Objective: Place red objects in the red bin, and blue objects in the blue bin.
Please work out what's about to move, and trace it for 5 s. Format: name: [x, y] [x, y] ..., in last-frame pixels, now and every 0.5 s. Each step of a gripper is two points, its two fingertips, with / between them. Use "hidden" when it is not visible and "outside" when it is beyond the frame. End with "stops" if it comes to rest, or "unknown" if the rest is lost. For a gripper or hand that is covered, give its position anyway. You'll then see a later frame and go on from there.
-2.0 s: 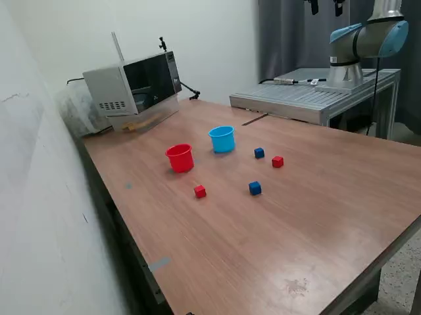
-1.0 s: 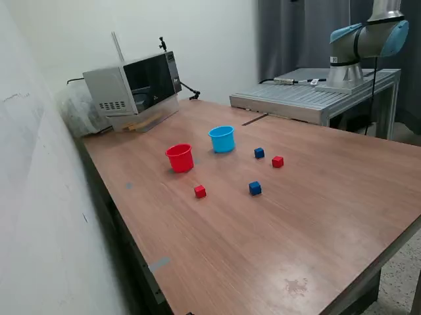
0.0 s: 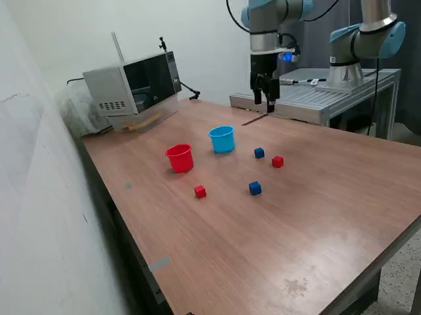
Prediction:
blue cube: [259, 153] [259, 153] [259, 153] [259, 153] [259, 153] [257, 152] [256, 150] [259, 123] [238, 115] [221, 119] hidden
gripper: [259, 105]/[270, 112] [260, 124]/[271, 133] [258, 135]/[269, 145] [259, 141]/[271, 151] [256, 143]/[267, 153] [258, 152]/[258, 152] [257, 150]/[257, 150] [263, 118]/[263, 118] [236, 115]/[236, 115] [220, 121]/[220, 121] [219, 121]/[219, 121]

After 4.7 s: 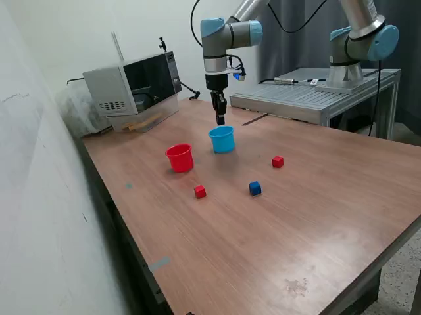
blue cube: [255, 188] [255, 188] [255, 188] [255, 188] [255, 188] [255, 188] [255, 188] [255, 188] [255, 188] [252, 164] [249, 141]
gripper: [220, 122]/[220, 122] [218, 117]/[220, 121] [227, 98]/[236, 104] [264, 69]/[282, 72] [263, 74]/[283, 76] [258, 130]/[277, 139] [256, 166]/[273, 179] [250, 176]/[265, 191] [245, 177]/[259, 192] [253, 189]/[253, 189] [250, 147]/[250, 147]

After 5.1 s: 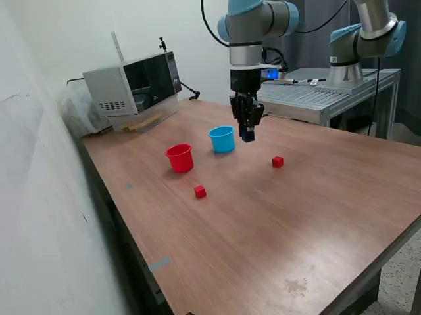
blue cube: [248, 136] [237, 132] [225, 128] [218, 125] hidden hidden hidden hidden hidden hidden hidden
red cube: [278, 161] [278, 161] [278, 161] [278, 161] [278, 161] [278, 161] [278, 161] [278, 161] [278, 161] [278, 161] [275, 147]
gripper: [247, 139]/[247, 139] [219, 128]/[219, 128] [214, 126]/[214, 126] [218, 124]/[218, 124] [217, 104]/[221, 112] [241, 60]/[256, 63] [282, 54]/[312, 52] [280, 115]/[309, 117] [278, 140]/[305, 144] [266, 152]/[290, 157] [276, 163]/[276, 163]

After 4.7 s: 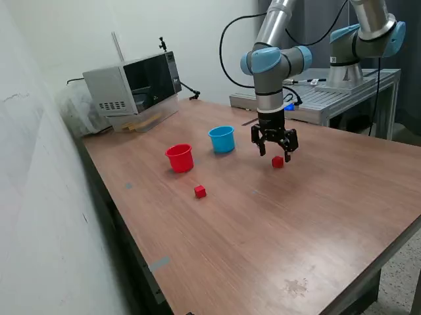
red cube: [278, 161] [274, 138] [265, 120] [234, 127] [203, 134] [177, 140] hidden hidden hidden hidden hidden
gripper: [264, 155]/[288, 161] [274, 160]/[274, 160] [272, 110]/[272, 110] [238, 102]/[238, 102] [189, 129]/[189, 129] [176, 141]/[176, 141] [175, 142]/[175, 142] [174, 125]/[184, 132] [204, 80]/[223, 83] [196, 110]/[216, 115] [189, 165]/[205, 175]

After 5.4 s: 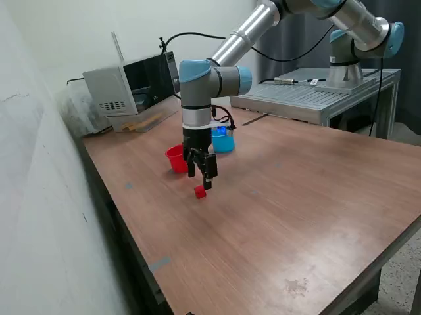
red cube: [200, 192] [200, 192] [200, 192] [191, 167] [182, 143] [175, 124] [180, 133] [180, 139] hidden hidden hidden
gripper: [193, 177]/[207, 189] [194, 179]/[207, 191] [200, 192]/[200, 192] [191, 176]/[191, 176] [179, 129]/[179, 129] [175, 124]/[175, 124] [179, 133]/[179, 133] [180, 140]/[180, 140] [179, 140]/[179, 140] [187, 103]/[198, 107] [262, 14]/[285, 11]

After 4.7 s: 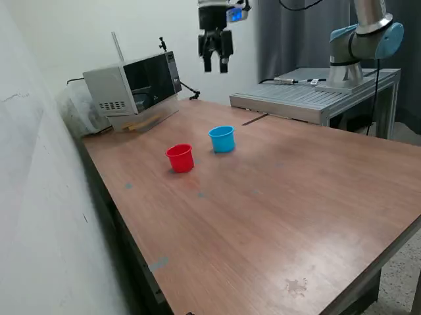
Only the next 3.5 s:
gripper: [210, 70]/[225, 71] outside outside outside stops

